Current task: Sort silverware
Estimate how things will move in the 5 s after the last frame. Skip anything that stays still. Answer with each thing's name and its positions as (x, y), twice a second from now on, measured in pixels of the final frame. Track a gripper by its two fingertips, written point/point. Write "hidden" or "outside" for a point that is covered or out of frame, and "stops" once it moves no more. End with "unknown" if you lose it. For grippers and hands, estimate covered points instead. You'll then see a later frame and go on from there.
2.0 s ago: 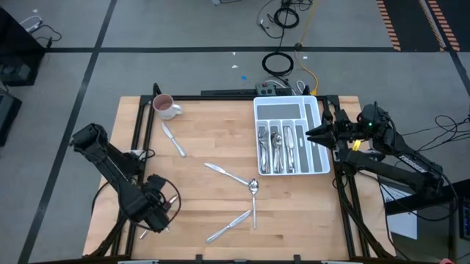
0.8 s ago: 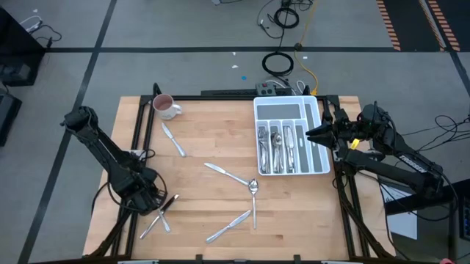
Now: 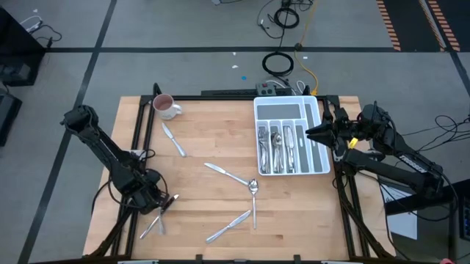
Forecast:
silver spoon: (159, 210) (167, 210) (201, 166) (231, 154) (261, 142) (277, 146) (277, 149) (278, 152) stops
robot's left gripper: (155, 195)/(158, 197) (166, 194)/(166, 194) (191, 153)/(191, 153) (219, 123)/(219, 123) (255, 122)/(255, 122) (273, 123)/(273, 123) (277, 126)/(277, 126) (277, 131)/(277, 131) (276, 135)/(277, 135) (273, 133)/(277, 136) (249, 143)/(254, 149)

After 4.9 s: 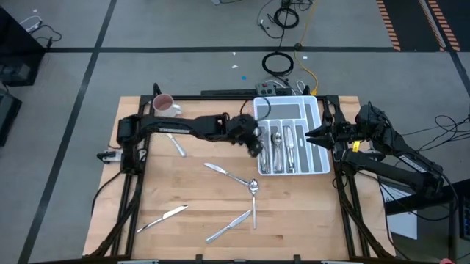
silver spoon: (254, 202) (254, 202) (254, 202) (254, 202) (254, 203) (264, 200) (277, 172) (276, 138) (277, 148) stops
robot's left gripper: (258, 133)/(263, 139) (245, 164)/(249, 170) (251, 174)/(254, 180) (251, 175)/(254, 182) (254, 184)/(255, 184) (267, 180)/(267, 180) (286, 149)/(286, 149) (272, 112)/(272, 112) (276, 127)/(276, 127) (277, 130)/(277, 130) (275, 125)/(277, 128)

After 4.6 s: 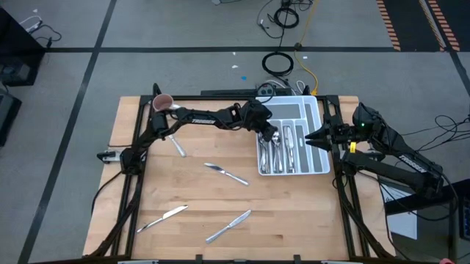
silver table knife: (226, 174) (226, 174) (226, 174) (226, 174) (226, 174) (226, 174) (228, 172) (228, 173) (227, 171) (243, 161) (271, 146)
robot's left gripper: (276, 129)/(277, 130) (276, 122)/(279, 126) (253, 110)/(257, 116) (212, 118)/(218, 126) (174, 124)/(179, 132) (164, 129)/(167, 138) (158, 129)/(161, 138) stops
robot's right gripper: (304, 141)/(304, 137) (304, 141)/(304, 137) (304, 140)/(304, 136) (277, 147)/(277, 143) (238, 165)/(238, 160) (227, 177)/(229, 166) (237, 179)/(239, 172) (237, 178)/(237, 178) (227, 174)/(227, 174) (244, 152)/(244, 152) (279, 133)/(279, 133)

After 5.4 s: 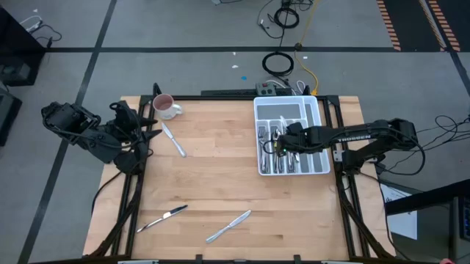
silver table knife: (290, 139) (291, 145) (291, 149) stops
silver table knife: (173, 139) (173, 139) (173, 139) (173, 139) (173, 139) (173, 139) (173, 139) (173, 139) (174, 138) (177, 138) (190, 140)
robot's left gripper: (158, 122)/(162, 130) (163, 125)/(168, 134) (165, 123)/(170, 131) (167, 117)/(175, 120) (171, 138)/(179, 138) (174, 136)/(181, 133) (176, 146)/(182, 143) (175, 147)/(181, 144) (174, 148)/(178, 146) (178, 145)/(178, 145) (190, 147)/(190, 147)

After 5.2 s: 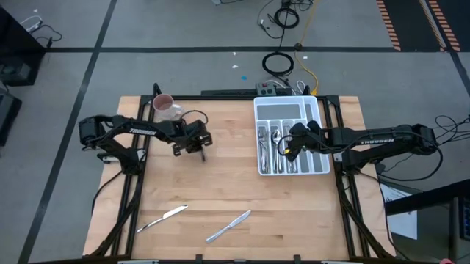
silver table knife: (200, 142) (216, 154) (224, 161) (225, 162) (226, 162) (227, 164) (229, 166) stops
robot's left gripper: (200, 149)/(200, 149) (215, 161)/(215, 161) (218, 163)/(218, 163) (221, 162)/(226, 164) (218, 165)/(225, 169) (220, 166)/(227, 170) (223, 171)/(223, 171) (224, 170)/(224, 170) (223, 165)/(224, 165) (196, 149)/(197, 151) (174, 136)/(176, 138)
robot's right gripper: (286, 141)/(291, 136) (276, 140)/(280, 135) (272, 141)/(277, 136) (272, 143)/(277, 137) (272, 146)/(277, 139) (272, 146)/(277, 139) (272, 146)/(277, 139) (272, 146)/(277, 139) (272, 150)/(276, 142) (261, 170)/(259, 158) (237, 175)/(231, 165)

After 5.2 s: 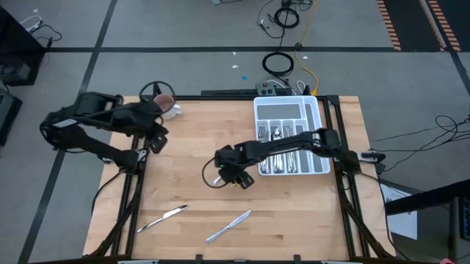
silver table knife: (231, 168) (231, 168) (231, 168) (232, 169) (229, 168) (238, 154) (256, 141) (271, 139) (287, 140) (294, 144) (291, 148)
robot's left gripper: (167, 132)/(169, 133) (159, 125)/(160, 127) (158, 122)/(159, 124) (158, 122)/(159, 124) (158, 121)/(159, 123) (157, 120)/(159, 122) (157, 120)/(159, 122) (157, 118)/(158, 119) (156, 114)/(158, 116) stops
robot's right gripper: (234, 177)/(228, 167) (229, 173)/(222, 164) (231, 172)/(228, 166) (232, 170)/(232, 170) (226, 171)/(226, 171) (224, 161)/(224, 161) (247, 147)/(247, 147) (294, 144)/(294, 144) (302, 145)/(302, 145) (297, 149)/(297, 149) (293, 152)/(293, 152)

